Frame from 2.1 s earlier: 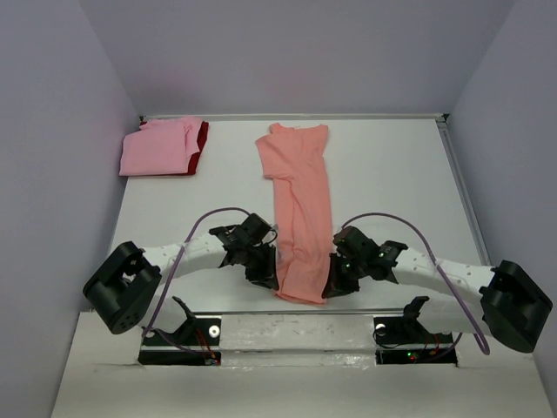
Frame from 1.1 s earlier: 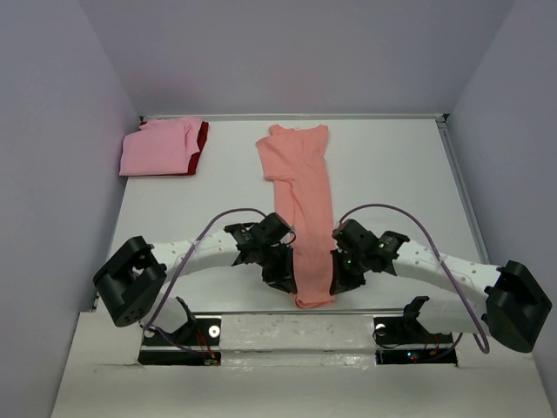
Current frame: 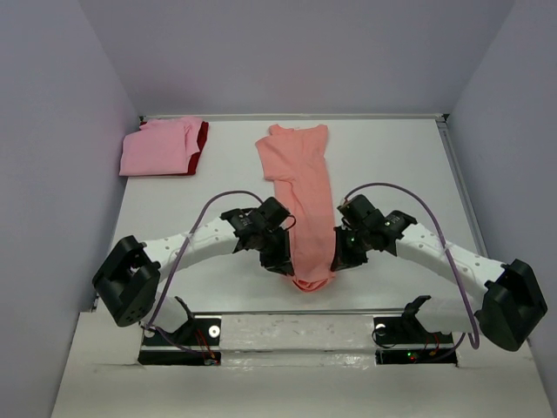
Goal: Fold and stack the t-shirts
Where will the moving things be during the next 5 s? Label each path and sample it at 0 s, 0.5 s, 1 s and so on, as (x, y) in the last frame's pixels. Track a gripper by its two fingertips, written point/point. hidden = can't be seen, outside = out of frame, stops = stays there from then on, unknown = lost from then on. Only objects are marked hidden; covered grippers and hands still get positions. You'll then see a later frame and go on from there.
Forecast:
salmon t-shirt: (303, 200) (302, 197) (301, 193) (302, 192) (303, 192) (303, 192) (304, 192) (304, 191) (306, 190) (306, 188) (306, 185)
robot's left gripper: (291, 273)/(293, 272) (289, 259)/(292, 259) (280, 243)/(283, 243) (278, 237)/(281, 237) (272, 248)/(289, 244) (276, 255)/(291, 250) (284, 253)/(286, 252) (287, 250)/(287, 250) (291, 234)/(291, 234) (291, 232)/(291, 232) (290, 222)/(290, 222)
robot's right gripper: (332, 269)/(332, 269) (330, 260)/(330, 260) (330, 246)/(330, 246) (330, 234)/(330, 234) (330, 233)/(330, 233) (332, 232)/(332, 232) (333, 232)/(333, 232) (334, 231)/(334, 231) (336, 229)/(336, 229) (337, 220)/(337, 220) (336, 212)/(336, 212)

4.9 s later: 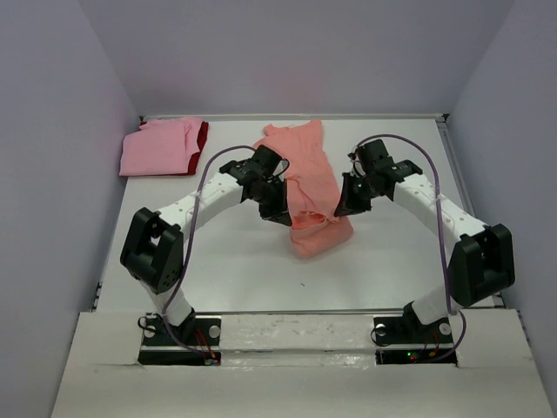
robot's left gripper: (291, 223)/(291, 223) (288, 218)/(288, 218) (291, 204)/(291, 204) (289, 203)/(289, 203) (287, 204)/(287, 204) (284, 204)/(284, 204) (278, 203)/(278, 203) (282, 202)/(290, 200) (281, 218)/(293, 209) (289, 209)/(300, 200) (290, 214)/(301, 205)
robot's right gripper: (336, 214)/(336, 214) (336, 209)/(336, 209) (335, 206)/(335, 206) (335, 197)/(335, 197) (333, 190)/(333, 190) (331, 187)/(332, 187) (323, 180)/(343, 186) (333, 170)/(353, 176) (339, 168)/(354, 174) (337, 176)/(350, 183) (336, 182)/(348, 188)

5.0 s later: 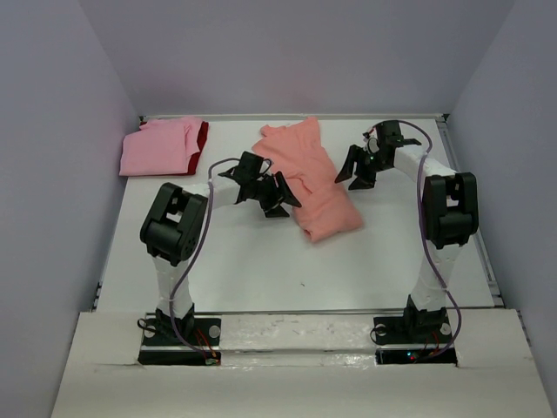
robot's left gripper: (290, 214)/(301, 205) (290, 219)/(301, 211) (293, 212)/(302, 206) (296, 211)/(301, 207) (299, 210)/(299, 210) (299, 209)/(299, 209) (300, 201)/(300, 201) (300, 192)/(300, 192) (298, 188)/(298, 188) (296, 186)/(296, 186) (296, 191)/(296, 191)
robot's right gripper: (336, 182)/(348, 188) (335, 182)/(347, 188) (332, 185)/(343, 190) (334, 186)/(339, 189) (336, 188)/(336, 188) (336, 186)/(336, 186) (336, 185)/(336, 185) (335, 170)/(335, 170) (334, 168)/(334, 168) (333, 166)/(333, 166) (335, 171)/(335, 171)

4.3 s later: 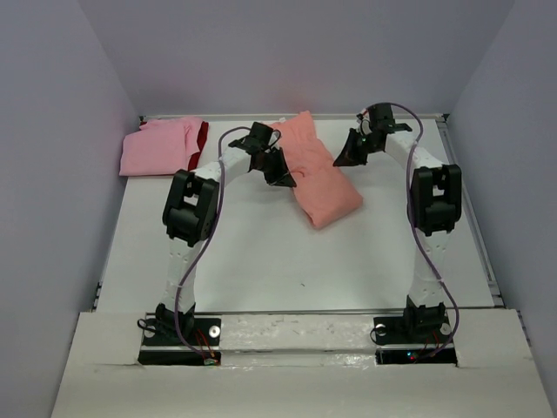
salmon t-shirt: (309, 169) (309, 169) (310, 168) (310, 168) (311, 169) (318, 172) stops
robot's left gripper: (296, 185)/(296, 185) (296, 189)/(296, 189) (296, 191)/(296, 191) (297, 190)/(297, 190) (297, 189)/(297, 189) (298, 187)/(298, 187) (298, 187)/(298, 187) (297, 187)/(297, 187) (295, 187)/(295, 187) (295, 176)/(295, 176) (299, 156)/(299, 156)
robot's right gripper: (334, 165)/(334, 165) (333, 170)/(333, 170) (339, 173)/(339, 173) (343, 178)/(343, 178) (343, 179)/(343, 179) (346, 194)/(346, 194) (345, 200)/(345, 200) (347, 195)/(347, 195) (345, 189)/(345, 189) (345, 187)/(345, 187) (346, 173)/(346, 173)

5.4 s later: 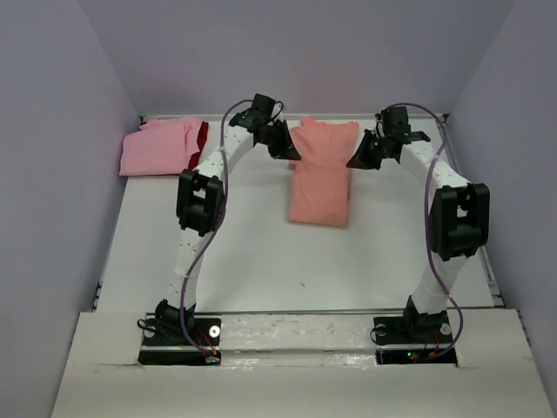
robot's left gripper: (299, 158)/(299, 158) (299, 163)/(299, 163) (300, 167)/(300, 167) (301, 167)/(301, 167) (298, 174)/(310, 167) (292, 173)/(310, 164) (277, 198)/(296, 189) (275, 225)/(294, 216) (277, 223)/(295, 216) (281, 215)/(299, 208) (282, 215)/(299, 207)
robot's right gripper: (348, 165)/(348, 165) (349, 170)/(349, 170) (353, 170)/(353, 170) (356, 177)/(356, 177) (347, 176)/(363, 183) (347, 177)/(365, 185) (345, 189)/(360, 199) (342, 223)/(354, 232) (341, 226)/(353, 236) (343, 222)/(351, 228) (348, 224)/(348, 224)

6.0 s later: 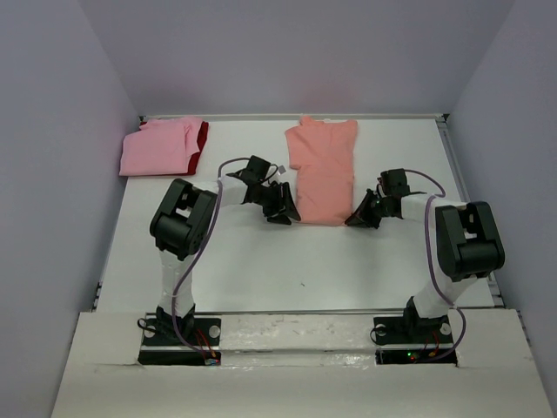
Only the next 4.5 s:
salmon t-shirt: (324, 171) (324, 170) (324, 170) (320, 173) (321, 189) (321, 190) (321, 187) (320, 183) stops
robot's left gripper: (292, 223)/(301, 219) (295, 223)/(303, 220) (302, 217)/(302, 217) (300, 222)/(300, 222) (300, 237)/(300, 237) (303, 222)/(303, 222) (307, 207)/(307, 207) (305, 198)/(305, 198) (298, 187)/(298, 187) (297, 178)/(297, 178)
robot's right gripper: (347, 223)/(347, 223) (346, 222)/(346, 222) (346, 220)/(346, 220) (349, 222)/(349, 222) (357, 232)/(357, 232) (359, 219)/(359, 219) (358, 204)/(358, 204) (354, 189)/(354, 189) (352, 182)/(352, 182) (349, 173)/(349, 173)

